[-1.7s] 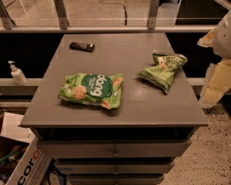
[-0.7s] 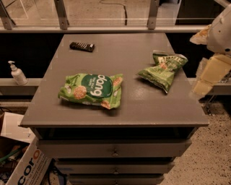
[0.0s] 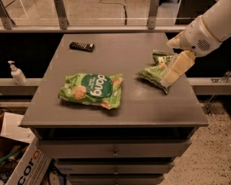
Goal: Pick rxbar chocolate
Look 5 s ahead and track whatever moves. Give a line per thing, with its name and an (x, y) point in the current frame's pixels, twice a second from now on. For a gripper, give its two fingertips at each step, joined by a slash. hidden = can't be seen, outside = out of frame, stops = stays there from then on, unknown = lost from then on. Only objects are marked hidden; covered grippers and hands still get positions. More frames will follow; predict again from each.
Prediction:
gripper: (164, 85)/(167, 44) (155, 79)/(160, 43) (147, 75)/(154, 41) (137, 70)/(146, 38) (124, 63)/(132, 31) (111, 59)/(118, 30) (99, 56)/(107, 32) (93, 54)/(106, 32) (92, 53)/(105, 31) (86, 56)/(102, 36) (80, 61)/(98, 39)

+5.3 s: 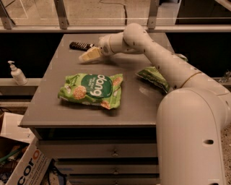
black rxbar chocolate bar: (82, 47) (82, 47) (82, 47) (79, 47) (76, 47) (79, 47) stops
gripper: (80, 59)/(99, 38) (80, 55)/(99, 37) (79, 53)/(97, 37) (79, 51)/(88, 42) (79, 50)/(84, 44) (82, 44)/(84, 41) (83, 32)/(84, 30) (81, 25)/(82, 23) (80, 30)/(85, 26) (80, 38)/(89, 30) (79, 45)/(92, 33)

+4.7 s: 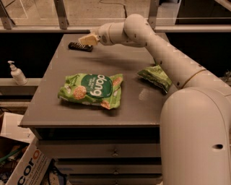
black rxbar chocolate bar: (80, 47) (80, 47) (80, 47) (80, 47) (80, 47) (78, 47) (74, 47) stops
gripper: (79, 41)/(91, 31) (79, 47)/(93, 34) (78, 53)/(96, 36) (79, 57)/(96, 39) (80, 55)/(93, 42) (82, 52)/(90, 44) (85, 48)/(86, 47) (84, 47)/(85, 45) (83, 44)/(84, 42) (80, 46)/(84, 40) (73, 51)/(87, 38)

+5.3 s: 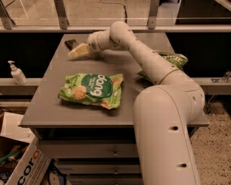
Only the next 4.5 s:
black rxbar chocolate bar: (74, 47) (74, 47) (74, 46) (75, 46) (77, 44) (83, 40) (86, 36) (89, 32) (91, 29) (93, 28)
gripper: (69, 55)/(88, 37) (71, 52)/(84, 40) (73, 50)/(79, 43) (74, 49)/(79, 42) (75, 45)/(81, 39) (80, 37)/(82, 34) (83, 31)/(86, 28) (86, 27)/(89, 24) (90, 24)/(91, 21) (92, 23)/(93, 20)

